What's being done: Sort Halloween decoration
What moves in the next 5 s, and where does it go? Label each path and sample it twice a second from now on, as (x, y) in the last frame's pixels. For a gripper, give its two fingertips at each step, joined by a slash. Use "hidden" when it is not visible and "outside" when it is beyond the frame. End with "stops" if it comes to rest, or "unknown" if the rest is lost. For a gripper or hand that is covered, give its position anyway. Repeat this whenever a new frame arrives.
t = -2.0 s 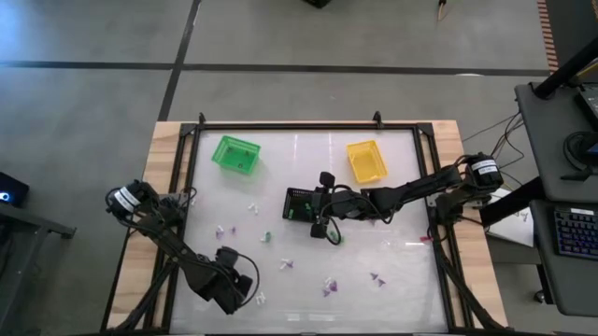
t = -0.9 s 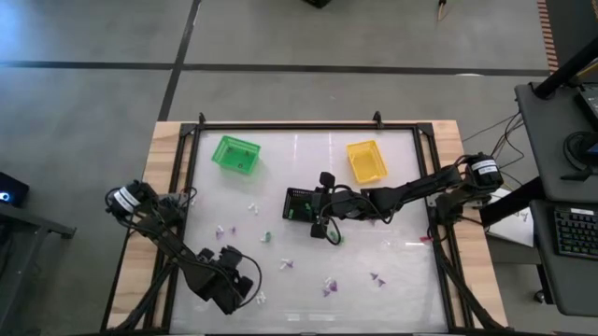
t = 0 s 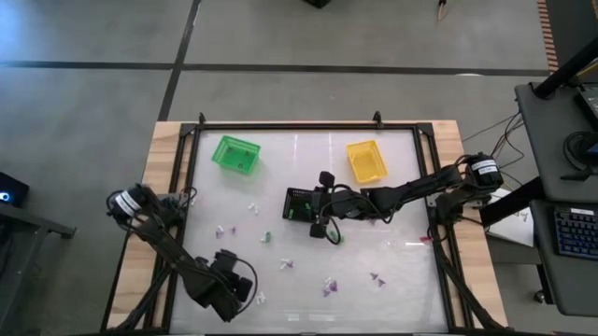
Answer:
small white bone: hidden hidden hidden (265, 250) (271, 234) (278, 225) (287, 227) (288, 226) (287, 223) (290, 210) (305, 204)
robot's left gripper: (224, 274)/(231, 277) (229, 277)/(229, 277) (248, 257)/(248, 257) (267, 253)/(267, 253) (270, 231)/(270, 231) (281, 227)/(281, 227) (289, 227)/(289, 227) (289, 227)/(289, 227) (289, 219)/(289, 230) (277, 205)/(278, 219) (269, 201)/(271, 215)
robot's right gripper: (295, 205)/(297, 197) (294, 204)/(295, 196) (295, 212)/(296, 204) (291, 235)/(289, 225) (289, 228)/(289, 220) (284, 225)/(284, 213) (285, 230)/(284, 219) (284, 225)/(284, 224) (285, 222)/(285, 222) (293, 200)/(293, 200) (301, 194)/(301, 194)

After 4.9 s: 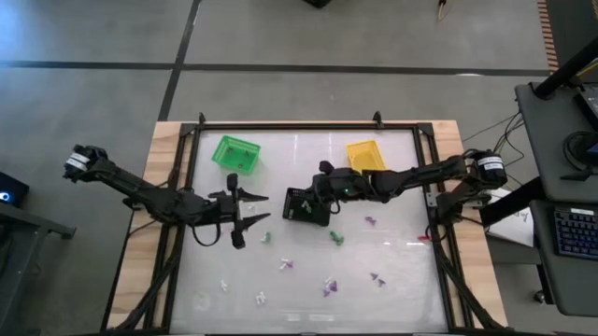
robot's left gripper: (269, 200)/(270, 214) (270, 198)/(272, 211) (271, 179)/(274, 191) (260, 166)/(263, 179) (238, 149)/(244, 162) (232, 146)/(238, 158) stops

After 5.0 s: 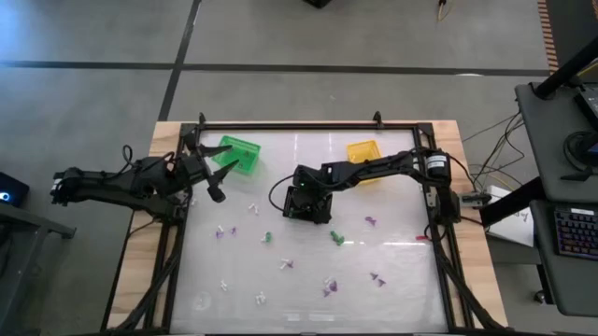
robot's left gripper: (233, 147)/(239, 160) (224, 143)/(230, 156) (218, 141)/(225, 153) stops

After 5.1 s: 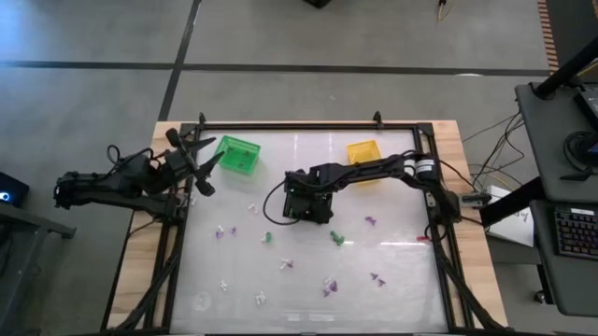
robot's left gripper: (218, 140)/(225, 152) (218, 140)/(225, 152) (218, 140)/(225, 152) (218, 140)/(225, 152) (218, 140)/(225, 152) (218, 140)/(225, 152) (220, 142)/(227, 153) (224, 143)/(231, 155) (228, 144)/(234, 155) (246, 161)/(251, 171) (248, 193)/(253, 201)
robot's right gripper: (304, 204)/(302, 202) (304, 206)/(302, 203) (304, 206)/(303, 203) (304, 201)/(303, 201) (303, 200)/(303, 200) (297, 199)/(297, 199) (303, 167)/(303, 167) (357, 145)/(357, 145) (359, 150)/(363, 149) (345, 150)/(349, 147) (337, 174)/(340, 170)

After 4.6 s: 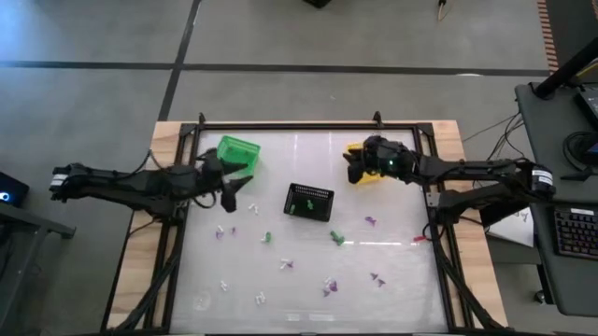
robot's left gripper: (249, 167)/(253, 177) (248, 197)/(253, 205) (247, 199)/(251, 209) (249, 201)/(253, 210) (248, 201)/(252, 210) (248, 204)/(250, 208) (248, 205)/(248, 205) (264, 199)/(264, 199) (282, 197)/(282, 197) (289, 200)/(289, 200) (282, 215)/(282, 215)
robot's right gripper: (343, 155)/(347, 152) (337, 176)/(340, 172) (336, 180)/(339, 176) (336, 179)/(338, 176) (335, 178)/(337, 175) (335, 178)/(337, 175) (335, 178)/(337, 175) (330, 185)/(332, 181) (304, 195)/(305, 191) (292, 203)/(292, 198) (292, 205)/(293, 201)

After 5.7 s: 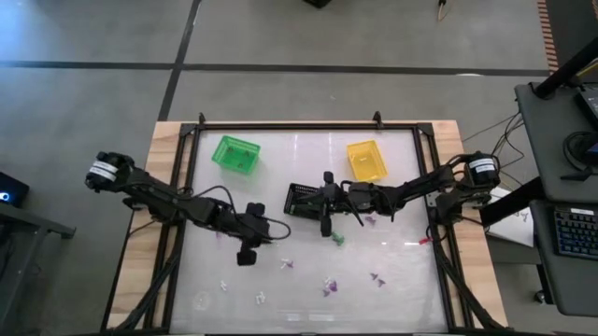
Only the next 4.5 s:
small white bone: hidden hidden hidden hidden (278, 218) (279, 214) (292, 216) stops
robot's left gripper: (271, 241)/(271, 243) (274, 239)/(273, 245) (275, 240)/(274, 244) (277, 240)/(277, 240) (279, 220)/(279, 220) (279, 215)/(279, 215) (295, 217)/(295, 217) stops
robot's right gripper: (297, 205)/(298, 200) (298, 209)/(299, 204) (298, 210)/(299, 206) (299, 212)/(299, 207) (299, 216)/(299, 211) (294, 214)/(294, 208) (292, 218)/(292, 208) (292, 221)/(291, 214) stops

